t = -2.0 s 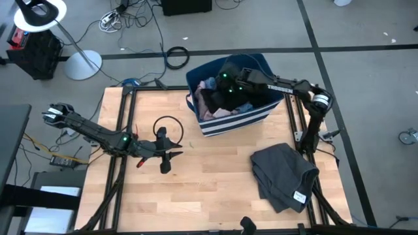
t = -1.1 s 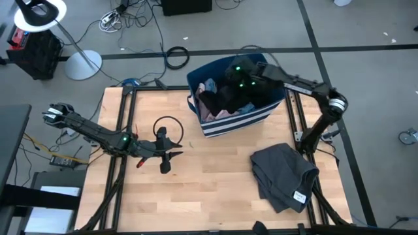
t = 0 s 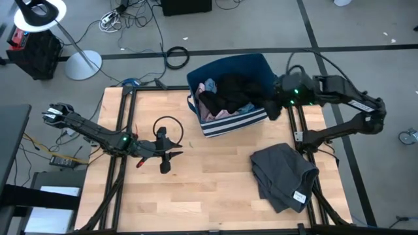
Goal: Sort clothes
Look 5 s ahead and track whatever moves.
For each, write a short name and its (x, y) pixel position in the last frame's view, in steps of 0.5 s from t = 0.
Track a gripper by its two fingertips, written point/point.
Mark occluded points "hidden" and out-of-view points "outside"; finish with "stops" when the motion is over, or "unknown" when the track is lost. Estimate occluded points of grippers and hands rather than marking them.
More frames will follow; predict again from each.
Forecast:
dark grey trousers: (284, 177) (284, 177) (284, 177) (284, 177) (284, 177) (284, 177) (283, 177) (282, 176) (281, 175) (276, 172) (258, 158)
robot's right gripper: (261, 103)/(265, 99) (268, 127)/(273, 123) (270, 145)/(275, 140) (274, 154)/(279, 149) (275, 159)/(280, 155) (271, 168)/(281, 159) (269, 169)/(278, 160) (270, 164)/(278, 157) (272, 160)/(274, 159) (268, 158)/(270, 156) (258, 147)/(259, 145)

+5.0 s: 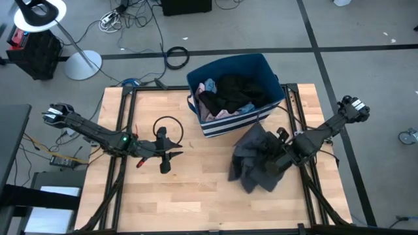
dark grey trousers: (258, 158) (248, 142) (240, 122) (236, 94) (232, 77) (228, 81) (228, 88) stops
robot's right gripper: (258, 147)/(259, 145) (249, 132)/(251, 129) (242, 108)/(244, 106) (244, 74)/(246, 72) (246, 54)/(248, 52) (231, 67)/(232, 65) (237, 77)/(239, 76) (232, 90)/(234, 89) (231, 100)/(233, 99) (231, 95)/(237, 91) (240, 85)/(248, 80)

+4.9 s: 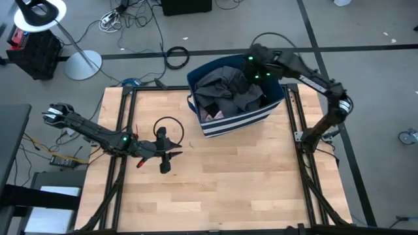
robot's left gripper: (182, 147)/(183, 152) (182, 146)/(183, 152) (182, 147)/(183, 152) (182, 147)/(183, 152) (182, 146)/(183, 152) (182, 146)/(183, 152) (182, 144)/(183, 149) (185, 145)/(185, 151) (178, 141)/(177, 147) (175, 138)/(174, 143) (168, 136)/(168, 141)
robot's right gripper: (238, 86)/(246, 81) (249, 84)/(255, 79) (252, 99)/(253, 98) (254, 114)/(254, 114) (252, 140)/(252, 140) (250, 152)/(250, 152) (251, 159)/(251, 159) (254, 160)/(253, 160) (257, 158)/(257, 157) (260, 150)/(260, 150) (260, 142)/(260, 142)

